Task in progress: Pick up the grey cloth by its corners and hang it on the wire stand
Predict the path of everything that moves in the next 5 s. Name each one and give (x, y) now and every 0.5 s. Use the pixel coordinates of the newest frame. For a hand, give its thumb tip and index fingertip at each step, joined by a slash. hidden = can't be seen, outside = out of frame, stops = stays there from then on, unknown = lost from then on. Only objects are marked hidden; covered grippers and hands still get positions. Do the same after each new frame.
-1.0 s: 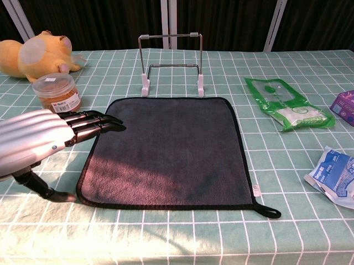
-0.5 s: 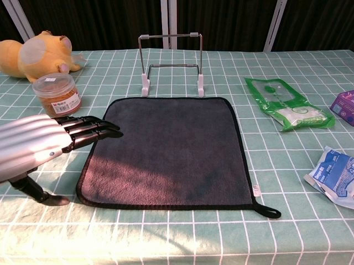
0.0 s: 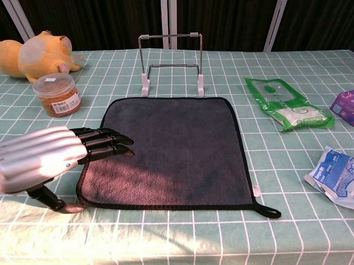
grey cloth with blue underside: (169, 154) (169, 154) (170, 152) (175, 149) (179, 145) (180, 138) (180, 134) (180, 133) (180, 133) (180, 132) (177, 125)
left robot hand: (84, 208)/(133, 155) (98, 198)/(127, 170) (105, 187)/(112, 177) (122, 155)/(124, 150) (132, 127)/(136, 119) (142, 103)/(146, 95) (146, 93)/(149, 84) (145, 90)/(149, 82) (145, 91)/(148, 83) (144, 91)/(148, 84) (142, 89)/(145, 83)
right robot hand: outside outside outside (353, 174)/(329, 110) (299, 199)/(266, 134) (272, 206)/(249, 135) (253, 214)/(234, 137) (244, 208)/(232, 130) (240, 203)/(237, 121) (244, 192)/(244, 123) (246, 156)/(244, 145)

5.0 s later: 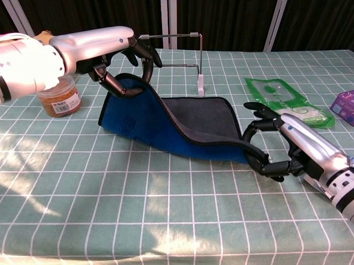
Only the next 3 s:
grey cloth with blue underside: (177, 125) (178, 111) (175, 90) (172, 56) (171, 54) (172, 63) (172, 63)
left robot hand: (142, 89)/(145, 83) (132, 82)/(134, 73) (129, 57)/(131, 49) outside outside outside (68, 18)/(60, 1)
right robot hand: (246, 156)/(244, 145) (253, 101)/(250, 89) (240, 49)/(236, 37) (224, 8)/(222, 4) outside (204, 19)/(212, 4) (267, 38)/(288, 14)

